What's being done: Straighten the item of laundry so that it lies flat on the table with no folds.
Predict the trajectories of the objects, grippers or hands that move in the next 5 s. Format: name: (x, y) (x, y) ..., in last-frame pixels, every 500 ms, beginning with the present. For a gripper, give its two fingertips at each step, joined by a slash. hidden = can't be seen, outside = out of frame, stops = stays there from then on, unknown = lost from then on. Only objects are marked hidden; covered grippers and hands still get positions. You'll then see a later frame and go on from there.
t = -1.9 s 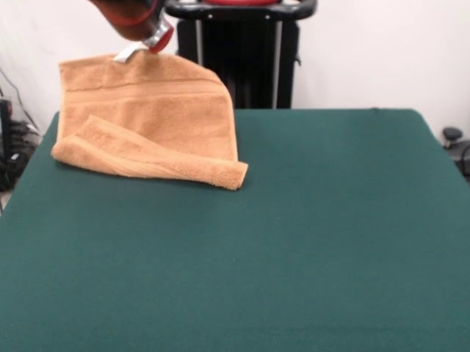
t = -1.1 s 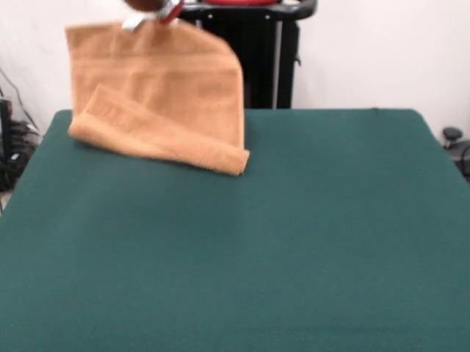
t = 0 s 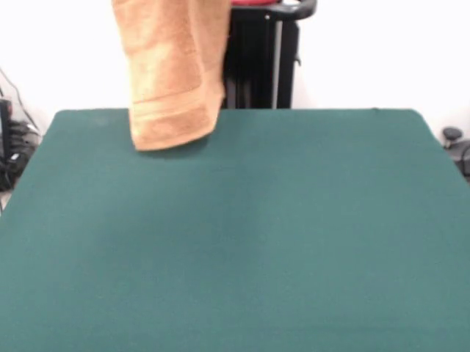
orange towel: (175, 57) (174, 57) (183, 57) (180, 57) (173, 68) (144, 96) (100, 129) (91, 131) (79, 135) (46, 145) (23, 152)
red gripper with black fingers: outside outside outside outside outside outside (20, 42)/(32, 48) (7, 46)/(20, 53) (4, 33)/(13, 40) outside outside

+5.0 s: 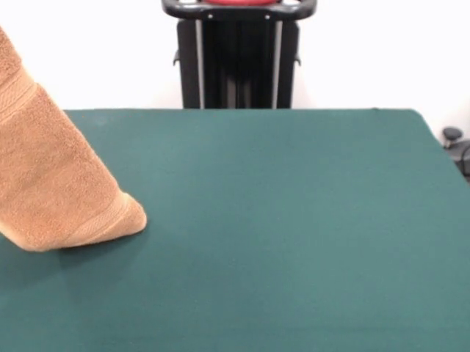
orange towel: (23, 152) (54, 150) (92, 146) (117, 148) (124, 156) (156, 138) (217, 117) (218, 115) (217, 115) (203, 108) (213, 138)
red gripper with black fingers: outside (16, 0)/(23, 3) (88, 0)/(96, 2) (132, 4)/(141, 8) (139, 12)/(149, 19) (205, 3)/(214, 8) outside outside outside outside outside

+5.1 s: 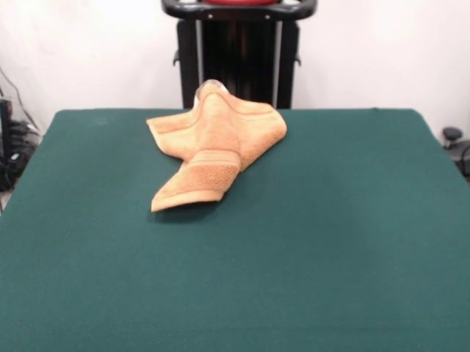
red gripper with black fingers: outside outside (83, 7)/(94, 31) (50, 46)/(67, 68) (73, 70)/(93, 91) (93, 92)/(115, 112) (120, 100)/(140, 117) (142, 103)/(162, 120) (151, 113)/(171, 129) (163, 130)/(184, 145) (178, 146)/(198, 159)

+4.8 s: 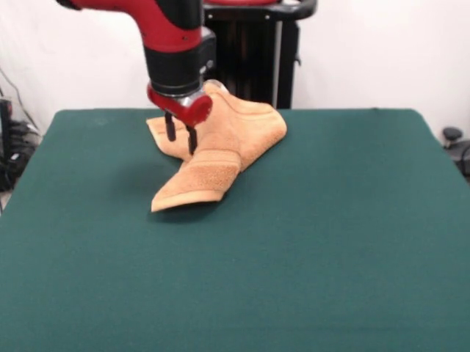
red gripper with black fingers: (172, 140)/(193, 155) (187, 154)/(206, 166) (188, 155)/(208, 168) (189, 156)/(209, 170) (188, 148)/(209, 162) (181, 117)/(203, 131) (173, 96)/(193, 111) (184, 105)/(204, 118) (206, 123)/(227, 134) (213, 130)/(229, 137) (214, 131)/(228, 137)

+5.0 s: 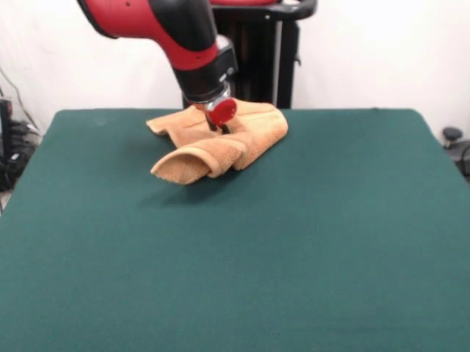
orange towel: (220, 138) (216, 139) (197, 142) stops
red gripper with black fingers: (214, 131)/(228, 137) (203, 131)/(226, 136) (146, 121)/(170, 141) (110, 96)/(129, 118) (114, 76)/(123, 93) (157, 63)/(157, 70) (161, 59)/(162, 70) (133, 74)/(143, 92) (153, 73)/(163, 89) (176, 77)/(186, 92) (198, 78)/(207, 93)

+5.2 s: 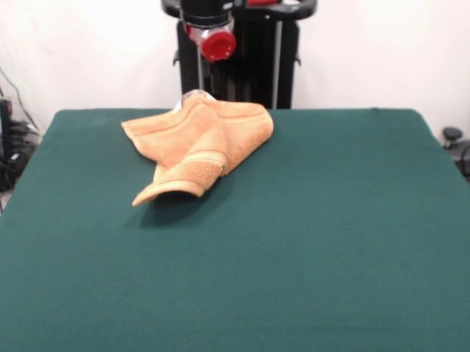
orange towel: (196, 142) (196, 142) (196, 141) (193, 140) (188, 142) (170, 139) stops
red gripper with black fingers: (206, 78)/(215, 93) (215, 93)/(225, 108) (206, 122)/(219, 135) (197, 126)/(212, 139) (179, 115)/(195, 133) (129, 61)/(135, 87) (111, 36)/(115, 64) (154, 79)/(152, 87) (179, 73)/(180, 81) (173, 81)/(176, 93) (145, 95)/(157, 111)

